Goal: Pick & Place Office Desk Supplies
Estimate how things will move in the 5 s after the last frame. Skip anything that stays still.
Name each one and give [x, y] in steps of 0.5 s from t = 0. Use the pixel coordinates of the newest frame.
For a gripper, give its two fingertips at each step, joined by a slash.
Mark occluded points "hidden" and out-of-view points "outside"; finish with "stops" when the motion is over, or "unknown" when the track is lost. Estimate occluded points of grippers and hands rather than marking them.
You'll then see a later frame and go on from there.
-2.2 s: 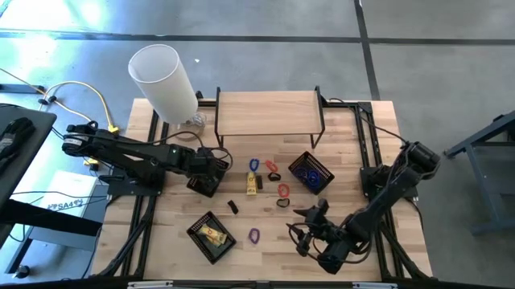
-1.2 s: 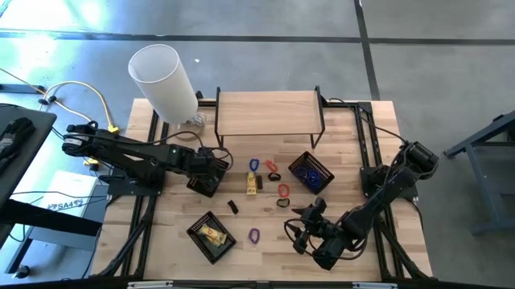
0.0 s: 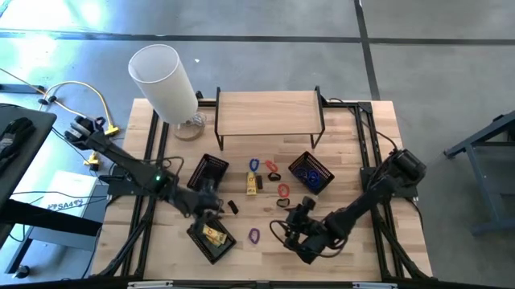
robot's left gripper: [225, 212]/[224, 218] [228, 232]/[226, 237] stops
robot's right gripper: [279, 221]/[285, 210] [278, 213]/[284, 202] [273, 200]/[280, 191] [273, 200]/[280, 193] [275, 200]/[283, 193] [275, 198]/[283, 191] [275, 198]/[283, 191] [276, 196]/[282, 191] [279, 194]/[279, 193] stops

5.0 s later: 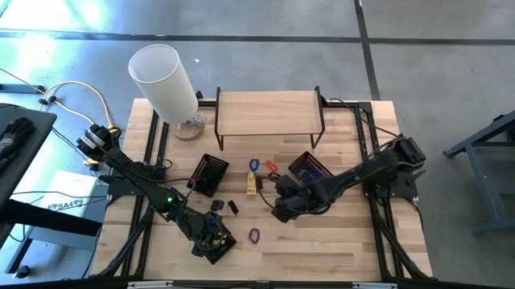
robot's right gripper: [281, 191]/[281, 191] [308, 179]/[308, 179] [311, 175]/[311, 174] [309, 176]/[311, 175] [307, 175]/[313, 171] [286, 204]/[289, 197] [281, 217]/[281, 210] [282, 206]/[283, 201] [287, 199]/[287, 193] [281, 201]/[282, 195] [284, 201]/[284, 196]

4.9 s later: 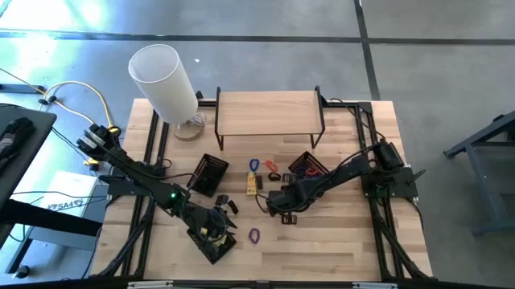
robot's left gripper: [237, 229]/[235, 234] [237, 229]/[235, 234] [237, 229]/[235, 234] [241, 222]/[240, 228] [242, 221]/[241, 227] [249, 225]/[245, 238] [253, 225]/[249, 240] [254, 226]/[250, 240] [253, 227]/[251, 236] [253, 230]/[252, 232] [252, 231]/[252, 231]
robot's right gripper: [284, 201]/[284, 196] [284, 199]/[284, 199] [280, 201]/[280, 201] [258, 225]/[258, 225] [254, 227]/[254, 227] [254, 228]/[254, 227] [254, 228]/[254, 228] [254, 228]/[254, 228] [254, 228]/[254, 228] [254, 228]/[254, 228] [253, 232]/[253, 230]

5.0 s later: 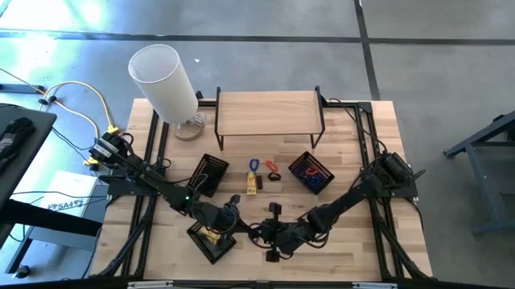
black carabiner: [251, 231] [253, 232] [242, 210] hidden hidden hidden hidden hidden hidden hidden hidden
robot's left gripper: [252, 231]/[252, 231] [250, 232]/[250, 233] [239, 211]/[239, 211] [209, 169]/[209, 169] [211, 167]/[211, 168] [209, 165]/[212, 169] [210, 161]/[212, 165] [208, 167]/[211, 173] [208, 161]/[213, 172] [220, 173]/[224, 184] [233, 194]/[234, 211]
robot's right gripper: [253, 232]/[253, 230] [254, 235]/[255, 228] [262, 238]/[262, 233] [261, 237]/[262, 232] [261, 237]/[261, 232] [261, 238]/[261, 233] [261, 238]/[261, 233] [261, 238]/[261, 233] [261, 239]/[262, 234] [264, 240]/[265, 235] [265, 241]/[265, 237]

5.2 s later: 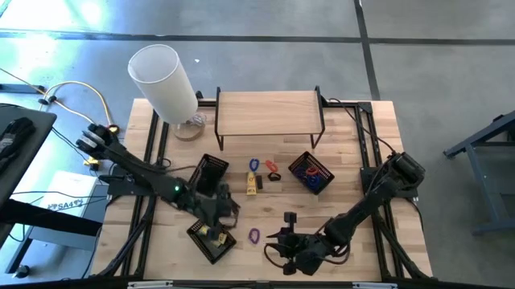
purple carabiner: [254, 235] [254, 235] [254, 235] [254, 235] [254, 235] [254, 235] [254, 232] [250, 228] [246, 220] [243, 227] [244, 230]
black mesh basket with yellow items: [212, 238] [212, 238] [211, 237] [210, 237] [210, 236] [213, 233] [218, 227] stops
robot's left gripper: [240, 208]/[237, 226] [256, 226]/[252, 245] [257, 219]/[255, 237] [259, 219]/[256, 236] [257, 217]/[254, 233] [255, 219]/[252, 233] [254, 224]/[253, 228] [251, 224]/[251, 225] [245, 215]/[245, 216] [240, 226]/[240, 227] [245, 226]/[244, 227]
robot's right gripper: [267, 243]/[267, 238] [272, 249]/[272, 244] [272, 251]/[273, 245] [273, 251]/[273, 245] [272, 249]/[272, 244] [272, 249]/[272, 243] [272, 248]/[272, 243] [274, 257]/[274, 252] [266, 243]/[267, 238] [249, 233]/[250, 220] [246, 238]/[246, 225]

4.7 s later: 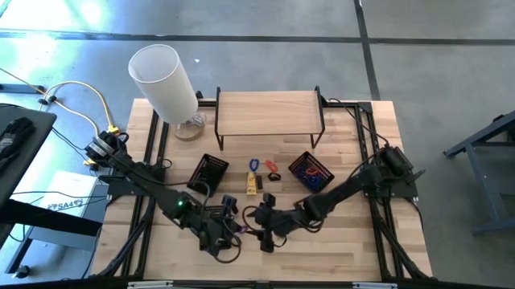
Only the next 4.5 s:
purple carabiner: [242, 230] [245, 230] [245, 230] hidden hidden hidden hidden hidden [299, 172] [299, 172]
robot's left gripper: [243, 228]/[242, 229] [245, 226]/[244, 227] [246, 223]/[246, 225] [247, 221]/[244, 231] [246, 221]/[244, 231] [243, 228]/[239, 239] [235, 238]/[231, 248] stops
robot's right gripper: [246, 231]/[247, 217] [246, 235]/[246, 227] [246, 232]/[246, 232] [268, 221]/[268, 221] [303, 180]/[303, 180] [304, 170]/[304, 170] [301, 169]/[304, 167] [298, 166]/[304, 161] [291, 199]/[296, 192] [277, 204]/[280, 196]

